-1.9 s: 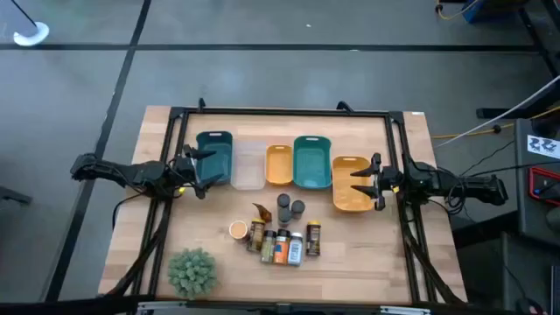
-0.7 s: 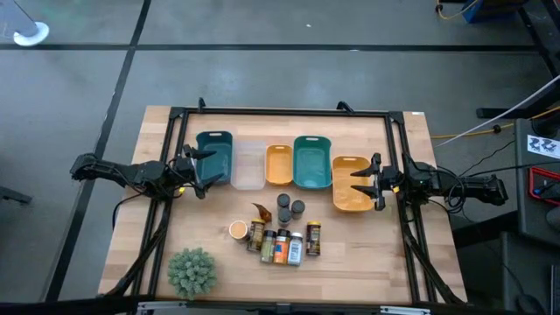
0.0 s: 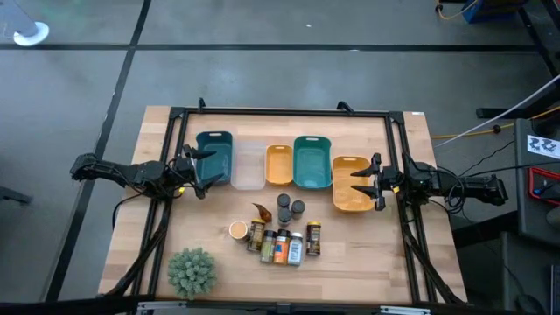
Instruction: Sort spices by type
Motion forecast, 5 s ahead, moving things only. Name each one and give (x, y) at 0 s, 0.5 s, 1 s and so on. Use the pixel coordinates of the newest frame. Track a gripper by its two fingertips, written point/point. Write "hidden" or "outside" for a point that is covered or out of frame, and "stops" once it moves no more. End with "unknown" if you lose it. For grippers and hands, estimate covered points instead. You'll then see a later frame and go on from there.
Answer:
robot's right gripper: (350, 186)/(350, 175) (350, 187)/(350, 176) (354, 184)/(353, 173) (350, 180)/(350, 168) (340, 180)/(340, 163) (325, 184)/(326, 167) (328, 197)/(327, 181) (317, 208)/(316, 192) (309, 214)/(309, 199) (304, 218)/(303, 203) (304, 217)/(302, 201)

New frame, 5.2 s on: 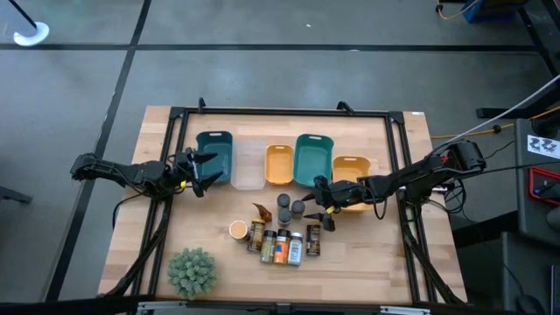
small gray-capped spice jar: (297, 210) (297, 210) (297, 210) (301, 208) (307, 205) (315, 179) (316, 167) (313, 172) (307, 175) stops
robot's right gripper: (304, 216)/(302, 201) (301, 215)/(300, 199) (294, 217)/(294, 201) (293, 215)/(293, 204) (301, 211)/(301, 198) (309, 181)/(311, 167) (312, 173)/(314, 161) (310, 180)/(312, 169) (310, 182)/(312, 168) (311, 181)/(313, 165) (309, 197)/(308, 182)

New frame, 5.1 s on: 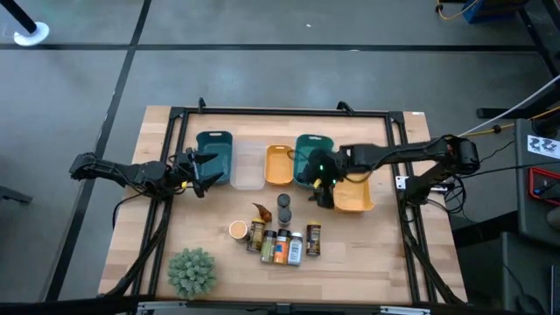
yellow-capped dark spice jar: (313, 238) (313, 238) (313, 238) (313, 238) (316, 240) (319, 242) (329, 232) (346, 204) (352, 188) (350, 185) (348, 182)
robot's right gripper: (309, 202)/(308, 186) (311, 228)/(317, 214) (319, 230)/(329, 219) (310, 232)/(324, 227) (309, 235)/(324, 231) (311, 239)/(322, 236) (317, 234)/(327, 230) (341, 193)/(350, 186) (347, 184)/(352, 173) (346, 179)/(356, 173) (340, 178)/(351, 173)

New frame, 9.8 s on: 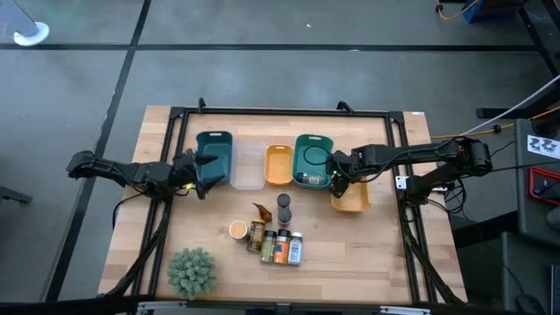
robot's right gripper: (337, 183)/(346, 173) (337, 183)/(346, 173) (336, 184)/(346, 173) (335, 186)/(347, 172) (314, 180)/(323, 166) (304, 195)/(304, 176) (300, 218)/(300, 196) (291, 222)/(301, 207) (295, 226)/(305, 207) (284, 227)/(294, 209) (278, 225)/(290, 207)

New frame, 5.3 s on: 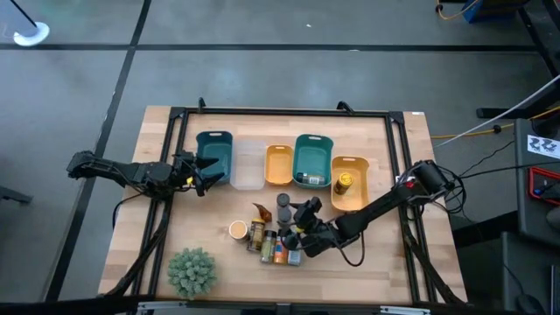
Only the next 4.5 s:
small gray-capped spice jar: (284, 218) (287, 214) (294, 206) (303, 186) (314, 160) (314, 163) stops
robot's right gripper: (278, 220)/(290, 203) (280, 217)/(286, 207) (285, 219)/(291, 209) (295, 182)/(301, 171) (309, 159)/(313, 148) (307, 167)/(310, 157) (308, 172)/(311, 159) (309, 173)/(312, 157) (306, 186)/(308, 169) (295, 195)/(298, 177)

